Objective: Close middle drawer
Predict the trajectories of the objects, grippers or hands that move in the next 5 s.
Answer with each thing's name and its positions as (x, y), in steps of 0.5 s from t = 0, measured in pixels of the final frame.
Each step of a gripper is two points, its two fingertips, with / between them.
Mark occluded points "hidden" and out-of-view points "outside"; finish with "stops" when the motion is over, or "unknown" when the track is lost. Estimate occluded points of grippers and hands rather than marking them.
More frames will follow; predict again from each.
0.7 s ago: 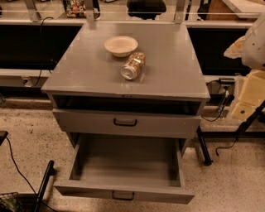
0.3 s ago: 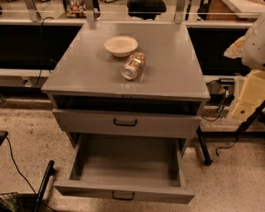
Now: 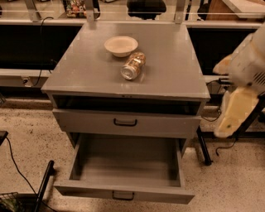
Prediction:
robot gripper: (214, 71)/(218, 135) (198, 98)/(201, 159) (184, 121)/(187, 179) (172, 141)/(175, 197) (167, 146)/(170, 201) (158, 167)/(160, 205) (154, 194)/(154, 208) (154, 200)/(154, 206) (151, 204)/(151, 207) (146, 207)/(147, 210) (142, 210)/(143, 210)

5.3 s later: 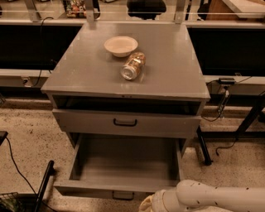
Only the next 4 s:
gray drawer with black handle: (126, 169) (126, 165) (127, 161) (127, 156) (127, 152) (127, 149) (128, 147) (128, 145) (128, 144)
robot gripper: (139, 209)/(140, 210) (139, 205)/(140, 208) (139, 200)/(140, 202) (140, 193)/(140, 196) (142, 184)/(142, 186) (143, 173)/(144, 176) (145, 162)/(146, 165) (144, 161)/(145, 163) (144, 163)/(145, 166)

